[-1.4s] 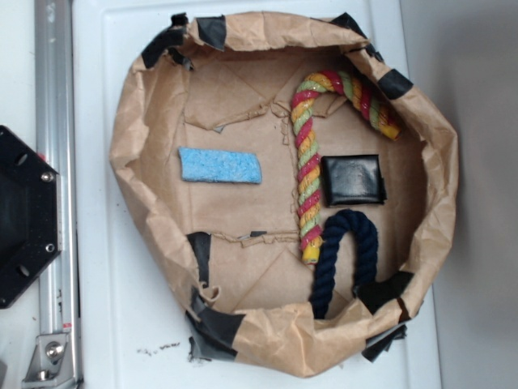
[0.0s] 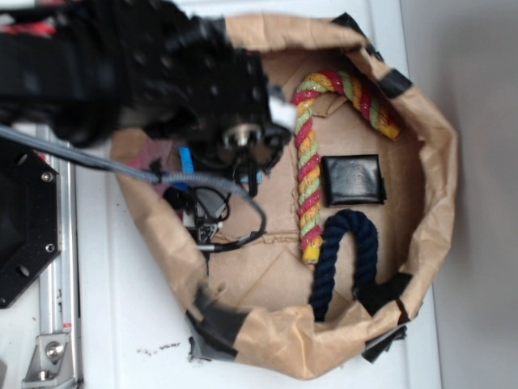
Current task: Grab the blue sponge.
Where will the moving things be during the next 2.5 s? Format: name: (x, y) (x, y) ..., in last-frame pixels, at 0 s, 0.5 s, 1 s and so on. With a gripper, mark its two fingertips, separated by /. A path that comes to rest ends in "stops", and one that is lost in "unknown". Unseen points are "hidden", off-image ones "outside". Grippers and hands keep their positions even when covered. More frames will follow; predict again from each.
blue sponge: (220, 165) (220, 165) (220, 164) (232, 164) (252, 164) (268, 165)
black robot gripper: (212, 201)/(210, 126) (219, 193)/(218, 134) (226, 185)/(225, 143) (242, 182)/(240, 146) (264, 183)/(260, 145) (282, 183)/(275, 144)

